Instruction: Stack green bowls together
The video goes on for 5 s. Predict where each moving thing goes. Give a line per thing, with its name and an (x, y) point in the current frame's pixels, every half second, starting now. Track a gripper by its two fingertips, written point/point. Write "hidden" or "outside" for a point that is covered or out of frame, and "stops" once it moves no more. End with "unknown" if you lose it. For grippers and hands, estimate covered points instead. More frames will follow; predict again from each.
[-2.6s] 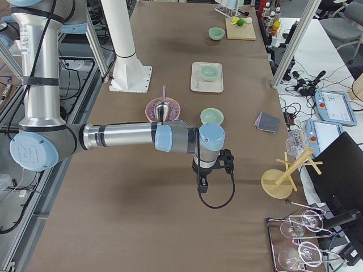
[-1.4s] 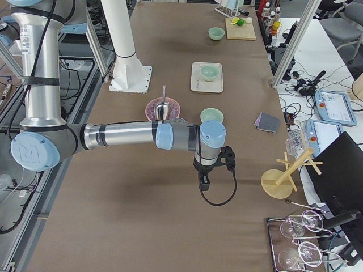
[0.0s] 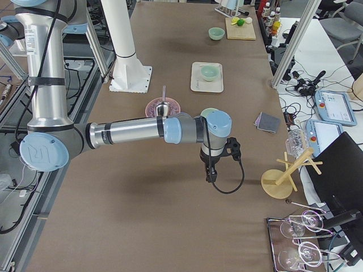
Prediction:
light green bowl: (216, 33) (216, 33) (216, 33) (216, 33) (216, 33) (216, 33) (216, 33) (216, 34) (218, 34) (222, 33) (227, 33)
robot's left gripper: outside outside/(212, 1) (213, 6)/(213, 11) (214, 15)/(214, 20) (213, 21)/(213, 26) (215, 24)/(215, 28) (216, 27)/(216, 31) (216, 29)/(216, 32) (216, 29)/(216, 29) (221, 26)/(221, 26) (225, 28)/(225, 28)
robot's right gripper: (204, 161)/(208, 179) (215, 145)/(218, 163) (215, 137)/(219, 153) (217, 126)/(220, 141) (219, 119)/(220, 134) (220, 118)/(221, 131) (220, 117)/(221, 131) (220, 117)/(221, 131) (220, 116)/(221, 130) (219, 117)/(221, 131) (216, 119)/(218, 132)

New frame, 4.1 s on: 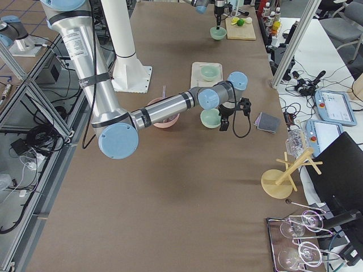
light green bowl: (218, 33) (223, 33) (228, 33) (230, 33) (229, 34) (229, 37) (227, 47) (223, 55) (218, 61) (214, 65) (210, 69)
light green bowl: (212, 118) (212, 118) (212, 118) (213, 116) (214, 114) (217, 109) (222, 103) (226, 97) (226, 94) stops
robot's left gripper: (217, 28)/(217, 28) (223, 26)/(223, 26) (225, 29)/(225, 29) (226, 29)/(226, 29) (226, 29)/(226, 29) (225, 33)/(226, 33) (223, 44)/(223, 44) (219, 52)/(219, 52) (213, 57)/(213, 57) (209, 60)/(209, 61) (206, 63)/(206, 63)
robot's right gripper: (220, 116)/(221, 130) (219, 118)/(221, 132) (215, 120)/(217, 132) (214, 122)/(215, 131) (214, 124)/(214, 124) (218, 117)/(218, 118) (222, 110)/(222, 111) (224, 105)/(224, 105) (224, 103)/(224, 104) stops

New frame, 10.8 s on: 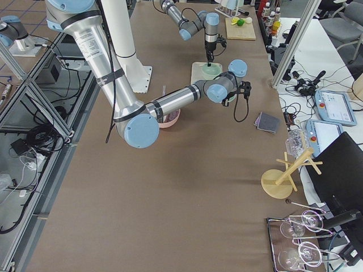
light green bowl: (225, 94) (225, 93) (225, 88) (224, 79) (223, 71) (218, 66) (214, 65) (213, 66) stops
robot's left gripper: (208, 66)/(208, 66) (208, 63)/(210, 67) (211, 57)/(213, 63) (214, 48)/(217, 53) (217, 38)/(219, 42) (217, 31)/(219, 35) stops
robot's right gripper: (223, 102)/(223, 103) (223, 103)/(223, 103) (224, 98)/(224, 99) (227, 88)/(227, 88) (223, 79)/(223, 79) (215, 73)/(215, 74) (212, 72)/(212, 72) (211, 74)/(211, 74) stops

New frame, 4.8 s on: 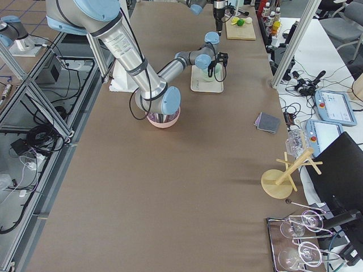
robot's left gripper: (217, 31)/(218, 36) (217, 31)/(218, 36) (217, 31)/(218, 36) (217, 31)/(219, 36) (217, 31)/(219, 36) (219, 28)/(221, 33) (223, 18)/(224, 23) outside/(222, 4) outside outside outside
robot's right gripper: (210, 76)/(210, 77) (210, 77)/(210, 77) (210, 77)/(210, 77) (210, 75)/(210, 78) (213, 70)/(213, 81) (219, 75)/(219, 86) (224, 91)/(227, 102) (226, 118)/(233, 130) (214, 150)/(221, 165) (199, 165)/(204, 183) (195, 165)/(198, 184)

